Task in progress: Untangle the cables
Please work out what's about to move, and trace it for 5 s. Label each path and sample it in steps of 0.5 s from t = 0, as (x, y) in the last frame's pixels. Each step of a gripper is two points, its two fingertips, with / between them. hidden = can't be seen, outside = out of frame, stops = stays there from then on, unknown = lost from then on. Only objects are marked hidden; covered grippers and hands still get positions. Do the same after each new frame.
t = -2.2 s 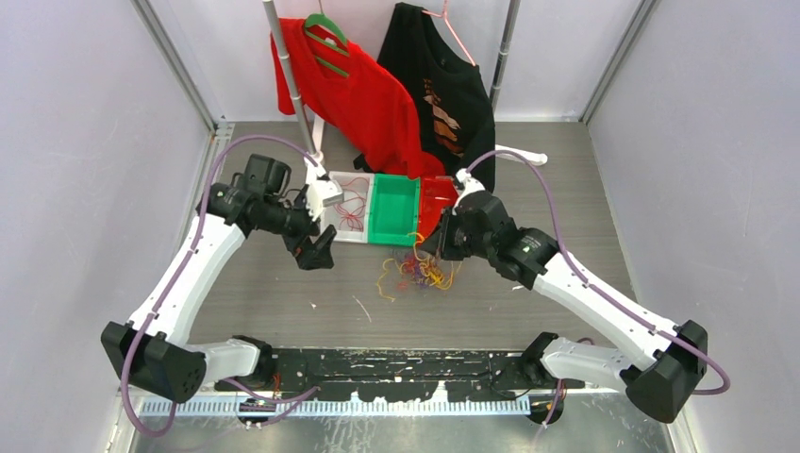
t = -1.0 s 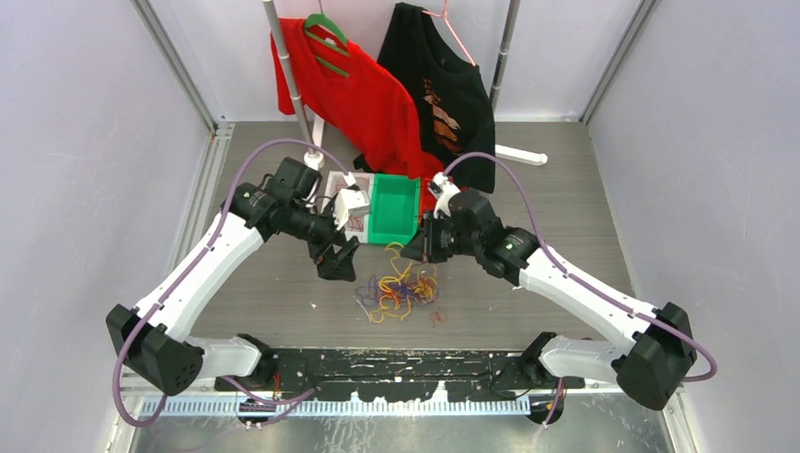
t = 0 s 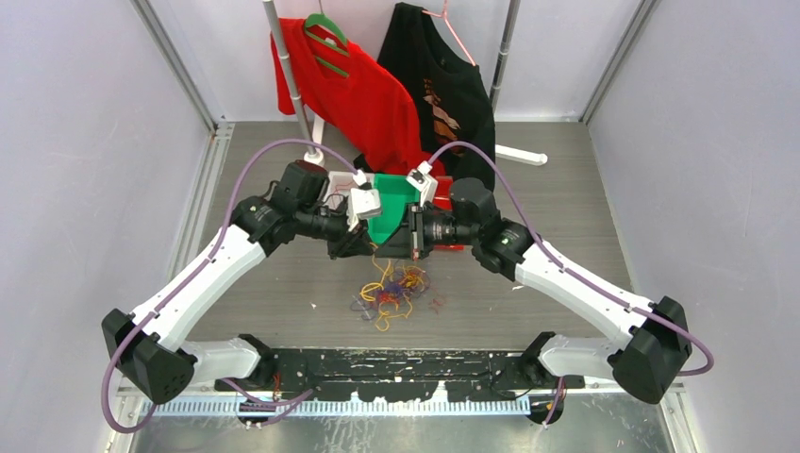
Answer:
short yellow cable: (390, 279) (388, 270) (380, 258) (382, 244) (382, 220) (377, 180) (362, 202) (382, 206) (427, 193) (446, 199) (441, 217)
long yellow cable: (389, 298) (390, 299) (385, 300) (384, 298) (387, 282) (389, 280) (394, 285) stops
purple cable: (391, 294) (388, 299) (382, 308) (378, 305) (378, 290) (376, 288) (377, 290) stops
red cable: (392, 297) (391, 299) (386, 302) (381, 301) (377, 285) (374, 283) (376, 285) stops
robot's left gripper: (373, 246)/(374, 252) (378, 236)/(378, 237) (381, 227)/(381, 228) (383, 216)/(384, 217) (380, 186)/(381, 188) (362, 138)/(363, 140) (337, 145)/(338, 147) (372, 174)/(373, 176) (426, 162)/(426, 163) (440, 171)/(441, 172) (441, 179)/(447, 196)
robot's right gripper: (376, 254)/(376, 254) (393, 247)/(411, 241) (386, 269)/(408, 251) (365, 257)/(381, 242) (374, 262)/(386, 254) (380, 275)/(395, 267) (383, 266)/(406, 254) (407, 234)/(437, 227) (469, 214)/(502, 221) (486, 217)/(516, 228) (493, 222)/(523, 234)

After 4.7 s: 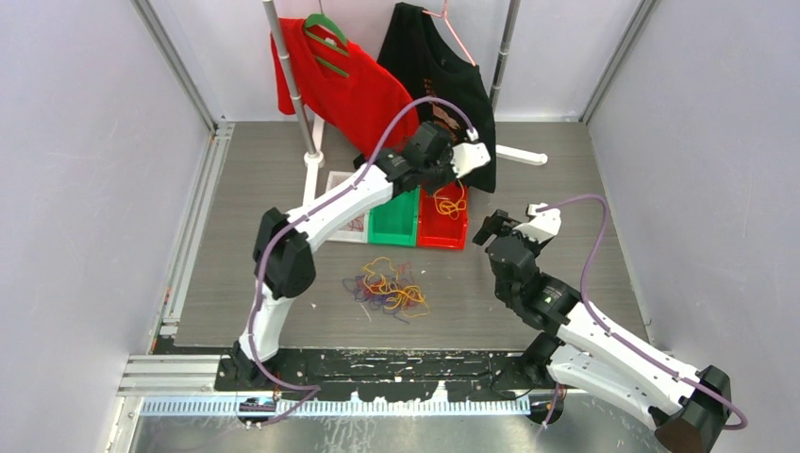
short yellow cable: (449, 204) (438, 224) (439, 226) (440, 229) (441, 231) (441, 230) (438, 221) stops
robot's left gripper: (444, 179)/(445, 180) (432, 183)/(443, 213) (413, 184)/(425, 216) (362, 224)/(374, 252) (351, 233)/(362, 262) (347, 231)/(358, 262) (345, 231)/(356, 263) (345, 236)/(354, 269) (343, 239)/(352, 268) (331, 242)/(344, 264) (326, 243)/(339, 265)
robot's right gripper: (488, 218)/(518, 230) (494, 221)/(524, 233) (471, 228)/(499, 236) (436, 241)/(460, 242) (429, 236)/(444, 235) (440, 226)/(440, 226) (439, 205)/(439, 205) (432, 199)/(448, 199) (413, 230)/(431, 226) (367, 279)/(380, 271) (358, 280)/(362, 277)

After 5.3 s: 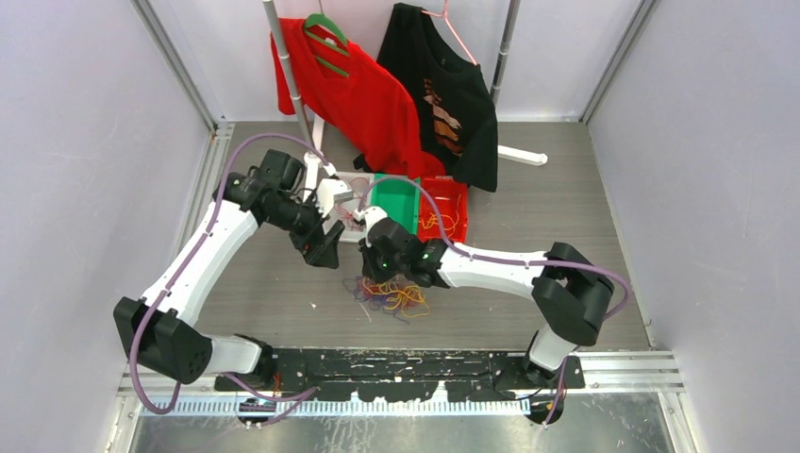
long yellow cable: (392, 288) (392, 288) (389, 288) (366, 291) (370, 291) (369, 292) (369, 294) (369, 297) (371, 301) (372, 289) (365, 270)
purple cable: (380, 293) (380, 293) (377, 293) (353, 297) (362, 308) (360, 305) (358, 303) (358, 305) (360, 313) (365, 309) (361, 302)
red cable: (381, 287) (381, 287) (378, 287) (356, 292) (366, 301) (365, 300) (363, 299) (362, 301) (361, 306) (367, 303) (361, 298)
robot's left gripper: (325, 242)/(338, 265) (324, 242)/(338, 265) (323, 240)/(336, 266) (324, 249)/(332, 284) (335, 261)/(344, 290) (341, 275)/(346, 293) (341, 269)/(347, 290) (341, 264)/(344, 293) (350, 280)/(352, 297) (343, 292)/(344, 293) (347, 244)/(347, 246)
robot's right gripper: (365, 272)/(365, 272) (356, 275)/(374, 266) (364, 268)/(364, 268) (348, 265)/(348, 265) (341, 262)/(341, 262) (346, 249)/(346, 249) (351, 250)/(351, 250) (348, 260)/(349, 260) (347, 267)/(347, 267) (358, 259)/(358, 259) (375, 272)/(391, 260)

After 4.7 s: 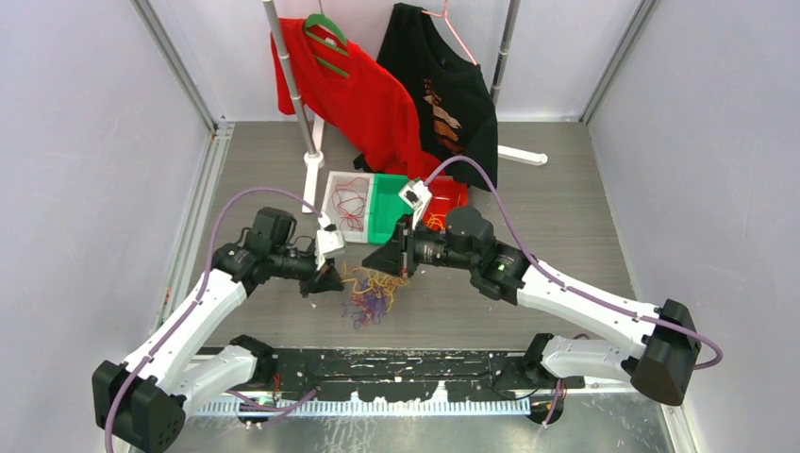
long yellow cable: (372, 284) (364, 265) (362, 252) (363, 240) (361, 205) (343, 162) (320, 138) (310, 141) (304, 152) (298, 156) (298, 156)
purple cable: (368, 307) (360, 302) (359, 304) (361, 301) (368, 296) (377, 291) (383, 290) (381, 286) (361, 279) (353, 274) (355, 276)
red cable: (370, 300) (358, 298) (356, 298) (358, 296) (366, 289) (375, 284) (382, 282) (381, 278) (365, 275) (358, 274) (358, 277)
robot's left gripper: (344, 285)/(344, 286) (347, 234)/(348, 235) (351, 208)/(352, 209) (352, 204)/(352, 205) (347, 175)/(347, 176) (318, 119)/(319, 121) (254, 35)/(256, 37) (267, 44)/(268, 46) (274, 55)/(275, 57) (270, 63)/(271, 65) (276, 68)/(278, 70)
robot's right gripper: (363, 262)/(364, 261) (380, 264)/(400, 250) (363, 250)/(387, 229) (349, 237)/(374, 220) (349, 238)/(367, 227) (379, 273)/(398, 264) (388, 286)/(409, 277) (383, 267)/(408, 252) (359, 264)/(377, 251) (338, 259)/(357, 246) (327, 257)/(344, 246)

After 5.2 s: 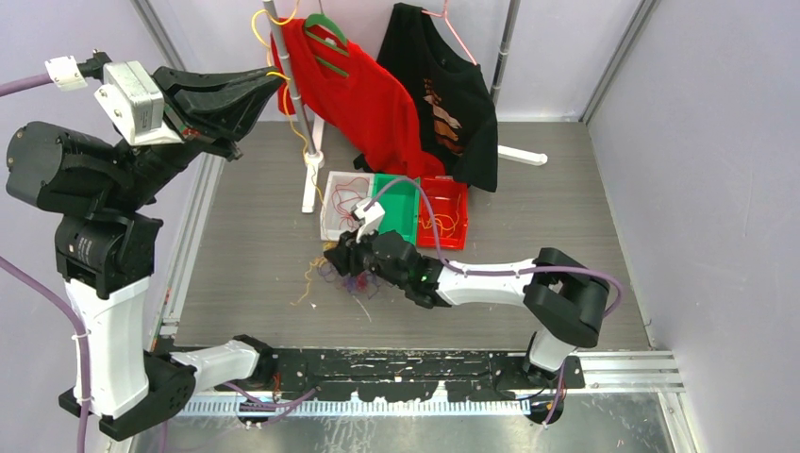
long yellow cable: (298, 156) (308, 154) (316, 153) (308, 154) (319, 231) (328, 289) (328, 290) (328, 290) (327, 286) (320, 289) (311, 278)
purple cable: (355, 278) (379, 284) (398, 290) (405, 293) (404, 292) (405, 292) (409, 293) (409, 293) (407, 292) (402, 296) (394, 287)
red cable: (359, 279) (377, 283) (394, 288) (406, 293) (403, 290) (403, 287) (408, 289) (409, 290) (406, 292) (401, 300) (395, 290)
robot's left gripper: (280, 69)/(281, 71) (273, 53)/(274, 55) outside (267, 113)/(268, 114) (307, 267)/(314, 296) (357, 279)/(359, 315) (382, 282)/(386, 308) (393, 285)/(398, 301) (384, 282)/(385, 283) (380, 281)/(380, 281) (363, 247)/(363, 248)
robot's right gripper: (325, 253)/(336, 246) (361, 272)/(362, 271) (391, 275)/(393, 275) (411, 280)/(414, 279) (417, 284)/(422, 282) (415, 270)/(424, 268) (430, 254)/(437, 254) (437, 258)/(442, 258) (420, 267)/(435, 266) (390, 279)/(408, 273) (415, 280)/(417, 280)

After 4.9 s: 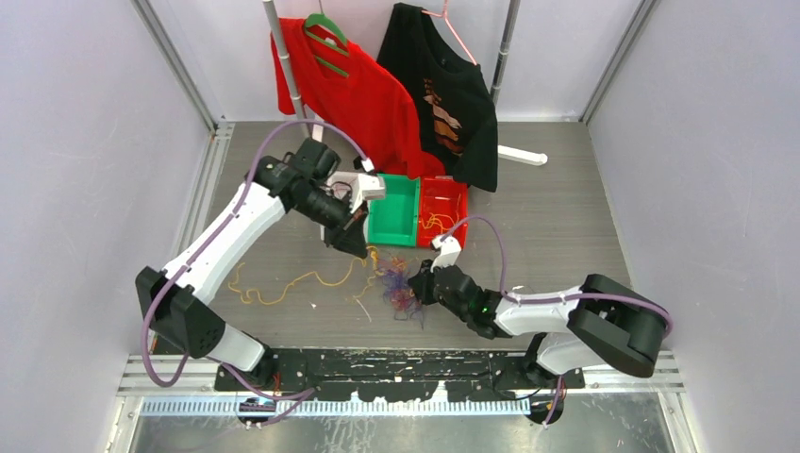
long yellow cable: (312, 279) (304, 274) (306, 281) (309, 279) (310, 271) (301, 272) (292, 274) (290, 286) (277, 286) (269, 278) (286, 273)
purple cable: (399, 289) (367, 275) (377, 275) (376, 277) (396, 280) (411, 274) (425, 269) (451, 264) (487, 256) (531, 248) (518, 249)
red cable: (400, 294) (365, 268) (371, 264) (372, 266) (386, 271) (386, 282) (378, 287) (381, 289) (369, 291) (358, 285) (395, 286)
robot's left gripper: (367, 254)/(367, 255) (354, 236)/(354, 237) (357, 255)/(357, 256) (353, 260)/(353, 260) (341, 249)/(341, 250) (333, 252)/(333, 253) (314, 259)/(314, 260) (297, 288)/(297, 289) (268, 296)/(268, 297) (257, 281)/(257, 282) (263, 249)/(262, 285)
robot's right gripper: (410, 279)/(413, 278) (422, 277)/(433, 275) (359, 263)/(379, 250) (364, 254)/(364, 254) (410, 264)/(410, 264) (437, 259)/(437, 259) (487, 244)/(487, 244) (534, 207)/(534, 207) (623, 183)/(623, 183) (719, 172)/(719, 172) (673, 142)/(674, 142)

